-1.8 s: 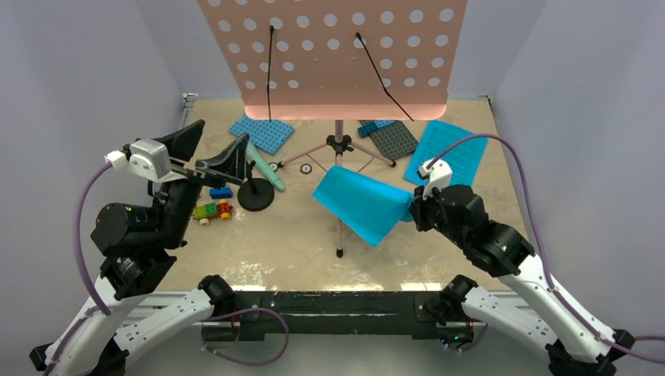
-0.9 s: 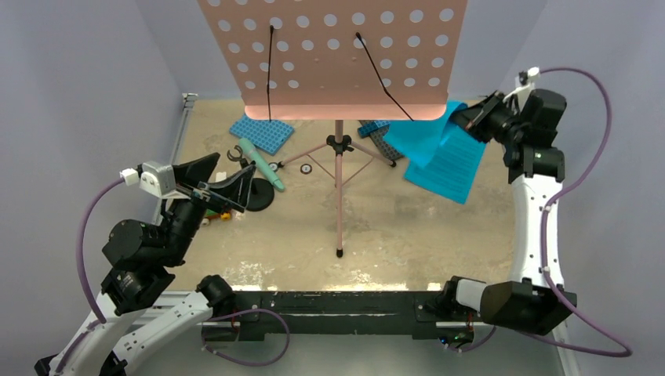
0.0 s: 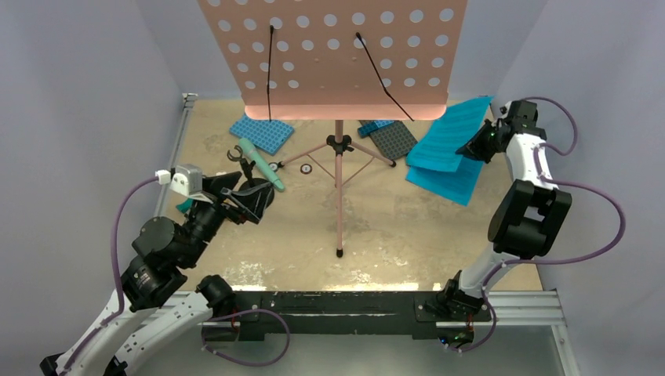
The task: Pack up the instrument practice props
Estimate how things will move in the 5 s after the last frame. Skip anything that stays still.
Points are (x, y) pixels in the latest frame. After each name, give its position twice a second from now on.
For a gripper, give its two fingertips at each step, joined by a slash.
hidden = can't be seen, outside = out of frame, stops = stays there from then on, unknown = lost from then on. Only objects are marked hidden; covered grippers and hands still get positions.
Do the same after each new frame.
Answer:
blue sheet music page: (449, 137) (448, 150) (448, 160) stops
pink perforated music stand: (338, 83) (338, 83) (338, 83) (338, 83) (338, 83) (337, 83) (336, 81) (336, 81) (334, 83) (324, 91) (322, 93)
robot's left gripper: (242, 172)/(271, 181) (242, 177)/(271, 186) (238, 177)/(267, 181) (264, 178)/(290, 184) (311, 152)/(334, 169) (328, 107)/(355, 123) (336, 97)/(356, 106) (338, 97)/(346, 100) (339, 98)/(346, 100) (329, 111)/(335, 115) (332, 111)/(338, 115)
robot's right gripper: (458, 153)/(458, 153) (456, 171)/(464, 177) (463, 157)/(476, 169) (400, 166)/(413, 167) (390, 190)/(403, 186) (389, 192)/(401, 187) (388, 192)/(400, 188) (387, 193)/(398, 189) (380, 194)/(393, 189) (357, 169)/(368, 169) (341, 159)/(345, 168)

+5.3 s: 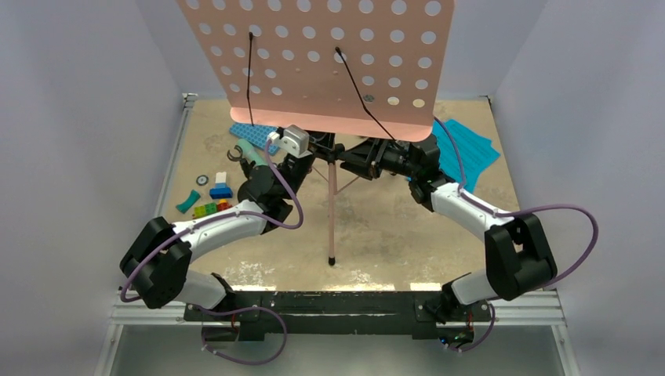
pink perforated music stand: (324, 92) (323, 92) (325, 92) (340, 93) (347, 94) (344, 95) (339, 96) (341, 95) (343, 93) (348, 93) (351, 92)
robot's left gripper: (333, 111)/(340, 115) (333, 111)/(339, 115) (332, 112)/(339, 115) (349, 115)/(355, 119) (349, 115)/(355, 119) (348, 116)/(353, 120) (346, 117)/(352, 121) (347, 117)/(353, 121) (347, 116)/(353, 120) (349, 115)/(355, 119) (352, 114)/(358, 118)
robot's right gripper: (339, 156)/(341, 164) (339, 154)/(339, 158) (340, 155)/(340, 155) (353, 160)/(353, 160) (352, 165)/(361, 158) (358, 173)/(374, 170) (348, 164)/(355, 166) (347, 164)/(351, 163) (347, 162)/(348, 161) (351, 160)/(351, 160) (357, 166)/(384, 148)

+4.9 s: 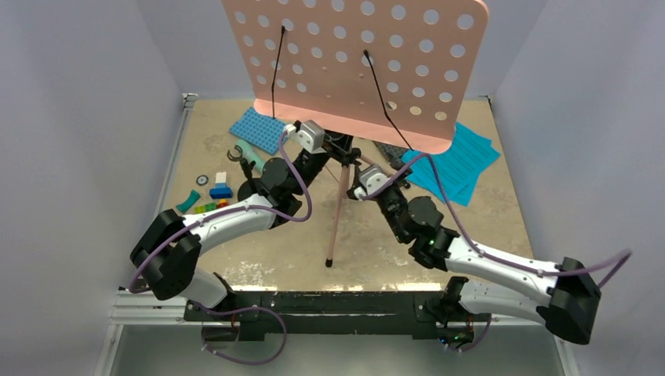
robot's left gripper: (352, 115)/(358, 119) (351, 114)/(357, 118) (346, 116)/(352, 120) (346, 116)/(352, 120) (346, 117)/(352, 121) (346, 117)/(352, 121) (344, 117)/(351, 121) (344, 117)/(350, 120) (341, 125)/(354, 133) (339, 119)/(355, 131) (340, 112)/(354, 122)
robot's right gripper: (356, 166)/(382, 148) (341, 205)/(362, 192) (358, 175)/(366, 181) (352, 158)/(355, 167) (347, 160)/(348, 165) (346, 160)/(348, 163) (343, 162)/(347, 160) (346, 174)/(360, 166) (352, 179)/(367, 171) (356, 178)/(372, 170) (362, 181)/(378, 173)

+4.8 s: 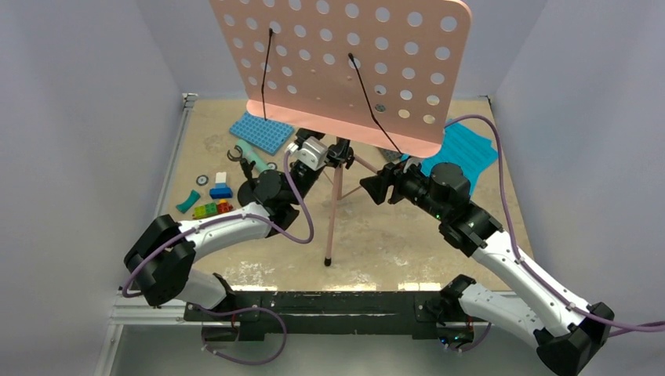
pink perforated music stand: (340, 95) (340, 95) (341, 95) (341, 93) (341, 92) (337, 94) (325, 102) (317, 105) (322, 103) (321, 107) (325, 110)
robot's left gripper: (339, 113)/(354, 124) (342, 113)/(350, 117) (342, 111)/(355, 118) (342, 109)/(351, 114) (342, 107)/(347, 109) (341, 108)/(348, 110) (328, 122)/(334, 125) (324, 125)/(330, 128) (328, 126)/(334, 129) (329, 138)/(335, 140) (326, 166)/(328, 166)
robot's right gripper: (361, 180)/(377, 172) (362, 185)/(377, 178) (363, 186)/(378, 179) (363, 187)/(378, 179) (363, 187)/(378, 180) (364, 189)/(380, 182) (366, 198)/(380, 190) (362, 200)/(376, 191) (363, 198)/(377, 188) (364, 201)/(379, 191) (356, 203)/(377, 188)

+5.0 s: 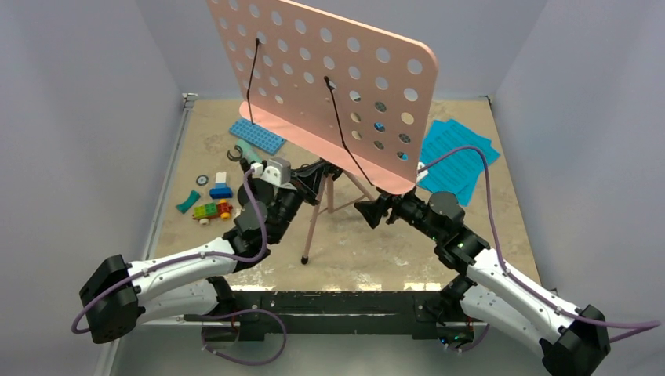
pink perforated music stand: (325, 110) (326, 107) (325, 107) (325, 107) (326, 106) (327, 104) (322, 106) (305, 115) (285, 123) (270, 134) (265, 140)
robot's left gripper: (326, 167)/(326, 167) (320, 181)/(320, 181) (303, 178)/(315, 184) (309, 147)/(332, 160) (326, 126)/(346, 136) (331, 120)/(340, 124) (331, 119)/(338, 122) (318, 132)/(325, 135) (306, 141)/(313, 144) (299, 153)/(306, 156) (294, 158)/(300, 160)
robot's right gripper: (355, 203)/(376, 188) (350, 183)/(373, 166) (349, 182)/(372, 164) (356, 183)/(379, 165) (362, 188)/(385, 169) (362, 190)/(385, 171) (362, 190)/(385, 172) (354, 195)/(376, 174) (333, 206)/(351, 181) (312, 202)/(332, 176) (291, 211)/(312, 186)

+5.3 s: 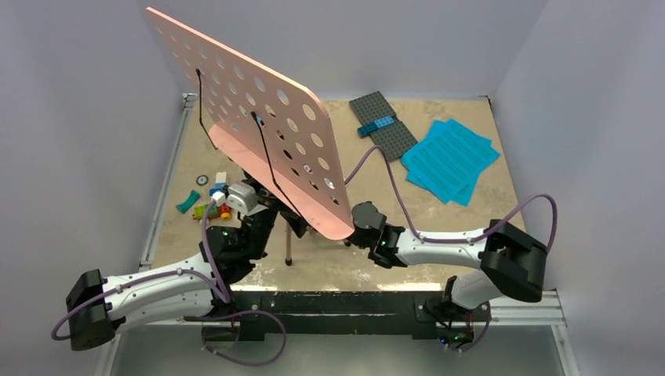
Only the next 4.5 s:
pink perforated music stand: (264, 141) (253, 145) (264, 144) (293, 147) (296, 143) (297, 137) (296, 130) (299, 132) (302, 131) (308, 128)
robot's left gripper: (295, 160)/(302, 163) (285, 164)/(292, 166) (290, 164)/(297, 167) (310, 165)/(317, 169) (318, 164)/(324, 169) (312, 157)/(319, 160) stops
robot's right gripper: (282, 211)/(304, 187) (271, 204)/(294, 185) (274, 203)/(289, 190) (292, 206)/(307, 192) (300, 208)/(312, 193) (305, 211)/(329, 190) (303, 209)/(333, 194) (309, 196)/(322, 191) (305, 195)/(331, 185) (307, 194)/(322, 188)

